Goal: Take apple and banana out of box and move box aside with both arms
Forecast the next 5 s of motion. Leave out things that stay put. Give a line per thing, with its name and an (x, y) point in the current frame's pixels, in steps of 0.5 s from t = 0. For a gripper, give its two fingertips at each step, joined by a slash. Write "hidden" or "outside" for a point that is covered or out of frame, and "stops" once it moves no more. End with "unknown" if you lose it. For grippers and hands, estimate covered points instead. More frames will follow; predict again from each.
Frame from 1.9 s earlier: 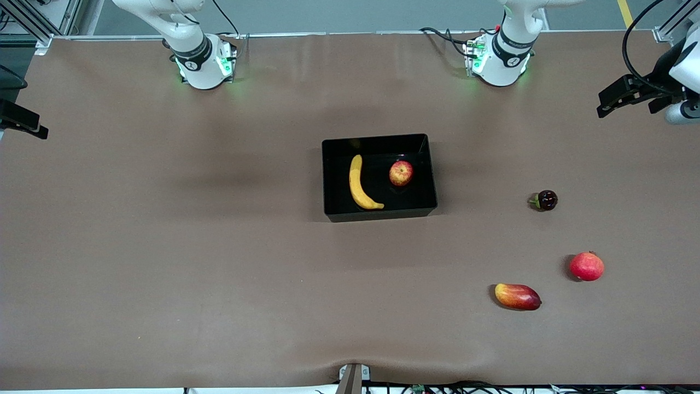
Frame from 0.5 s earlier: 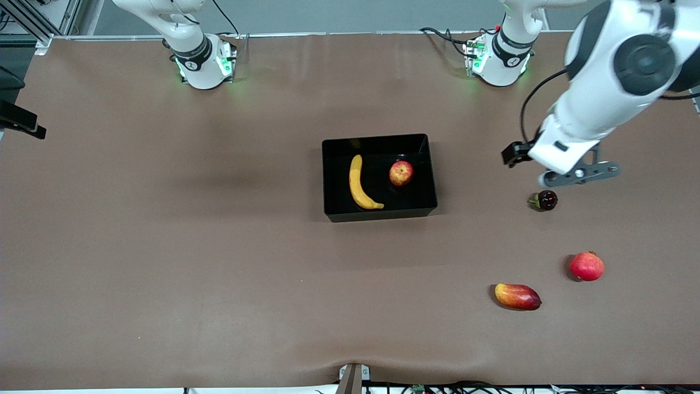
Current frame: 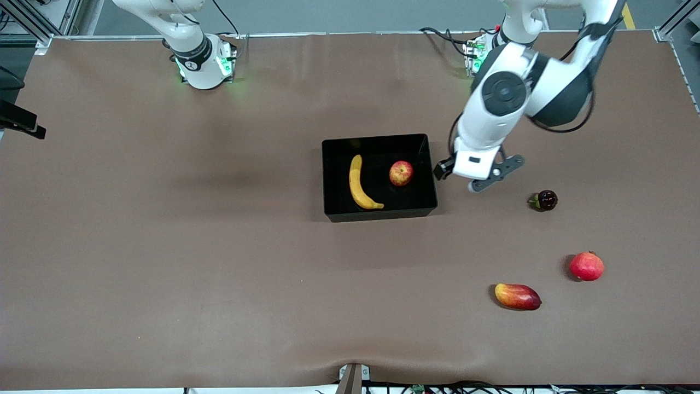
red-yellow apple: (401, 173) (401, 173) hidden hidden hidden hidden (491, 207) (524, 225) (540, 242) (546, 248) (546, 248)
robot's left gripper: (443, 176)/(471, 159) (399, 181)/(418, 159) (394, 184)/(412, 162) (391, 180)/(408, 160) (391, 185)/(405, 167) (405, 189)/(421, 167) (484, 213)/(504, 192) (519, 235)/(538, 218) (538, 247)/(556, 233) (537, 254)/(558, 239) (509, 240)/(535, 223)

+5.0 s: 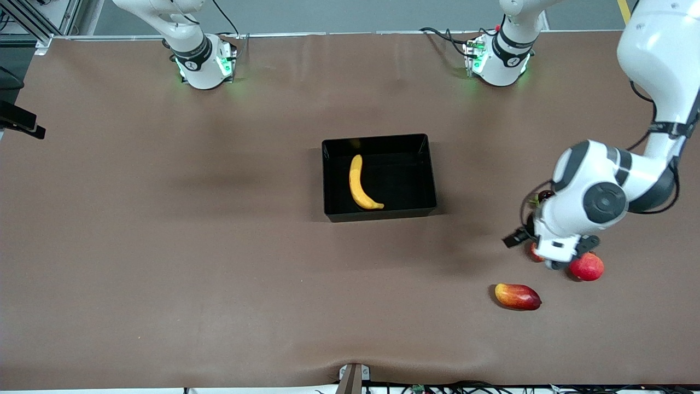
yellow banana: (363, 184) (363, 184) (363, 184) (363, 184) (363, 184) (366, 181) (396, 180) (454, 190) (501, 205) (508, 214) (515, 224)
robot's left gripper: (510, 240)/(536, 223) (418, 205)/(447, 190) (361, 192)/(389, 181) (344, 197)/(371, 186) (351, 196)/(364, 191) (352, 194)/(363, 190) (363, 184)/(375, 179) (438, 192)/(453, 190) (484, 203)/(499, 205) (508, 218)/(521, 223) (502, 226)/(514, 230)
robot's right gripper: outside/(42, 134) outside/(42, 134) outside/(42, 134) outside/(42, 135) outside/(43, 136) (12, 147)/(58, 146) (65, 170)/(106, 164) (194, 188)/(229, 186) (283, 191)/(314, 188) (311, 185)/(337, 182) (322, 186)/(327, 185)

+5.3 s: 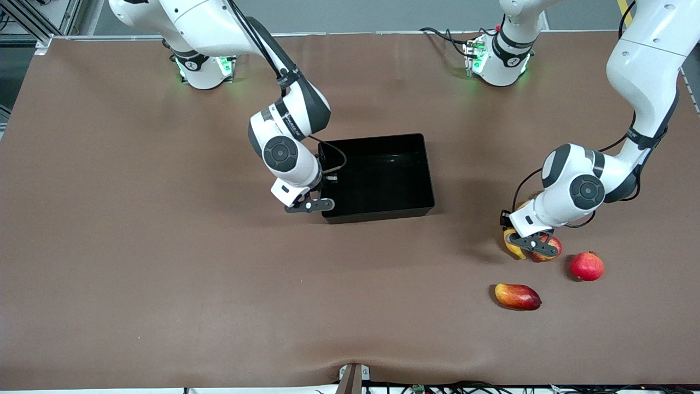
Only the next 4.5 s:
yellow banana: (518, 229) (511, 230) (504, 231) stops
black box: (376, 178) (309, 191) (219, 199) (168, 206) (157, 208) stops
robot's left gripper: (504, 228)/(516, 232) (498, 230)/(510, 234) (488, 233)/(500, 236) (487, 234)/(512, 241) (506, 228)/(540, 231) (550, 204)/(592, 199) (582, 188)/(628, 180) (596, 154)/(645, 148) (593, 125)/(640, 119) (587, 107)/(633, 101)
robot's right gripper: (321, 187)/(323, 187) (254, 191)/(255, 191) (152, 203)/(154, 203) (107, 214)/(108, 214) (99, 215)/(101, 215) (83, 215)/(104, 211) (40, 236)/(78, 222) (4, 175)/(55, 163) (10, 140)/(58, 139) (21, 136)/(67, 134)

